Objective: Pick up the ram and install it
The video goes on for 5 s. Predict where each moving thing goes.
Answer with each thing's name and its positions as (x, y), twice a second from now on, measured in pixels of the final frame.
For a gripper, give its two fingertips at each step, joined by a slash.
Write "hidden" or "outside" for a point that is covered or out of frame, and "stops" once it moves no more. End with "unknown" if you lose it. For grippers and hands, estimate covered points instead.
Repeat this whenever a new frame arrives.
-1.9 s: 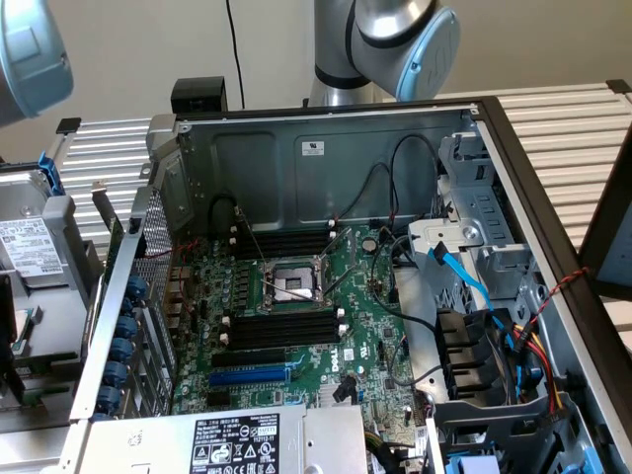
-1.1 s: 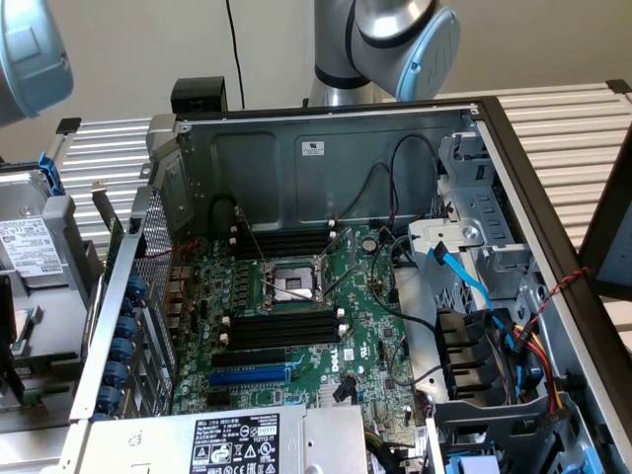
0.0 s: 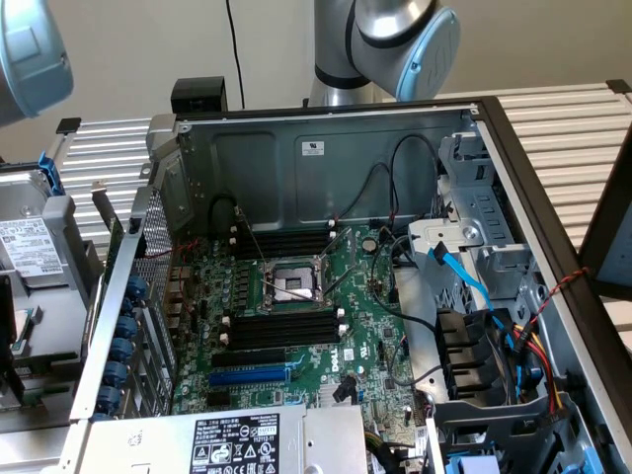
green RAM stick: (18, 397) (17, 395) (17, 394) (16, 392) (16, 390) (14, 386) (13, 382) (11, 378) (10, 376) stops
black robot gripper: (22, 404)/(23, 393) (21, 402)/(21, 391) (19, 399)/(20, 389) (18, 397)/(19, 386) (17, 395)/(18, 384) (15, 391)/(16, 380) (12, 387)/(13, 376) (10, 383)/(11, 373) (9, 381)/(9, 370) stops

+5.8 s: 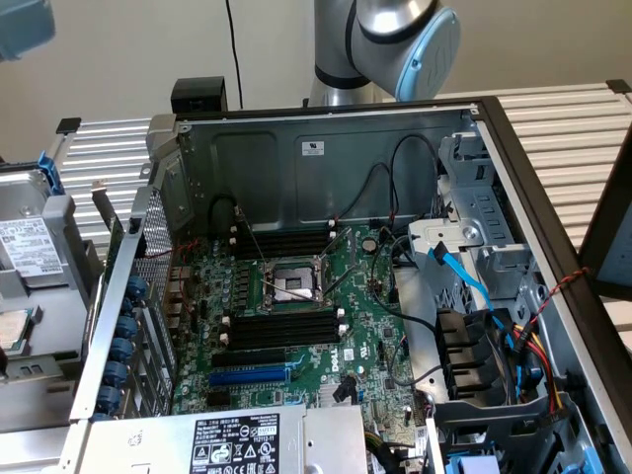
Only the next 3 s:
green RAM stick: (7, 370) (3, 361) (1, 346) (0, 327) hidden hidden hidden

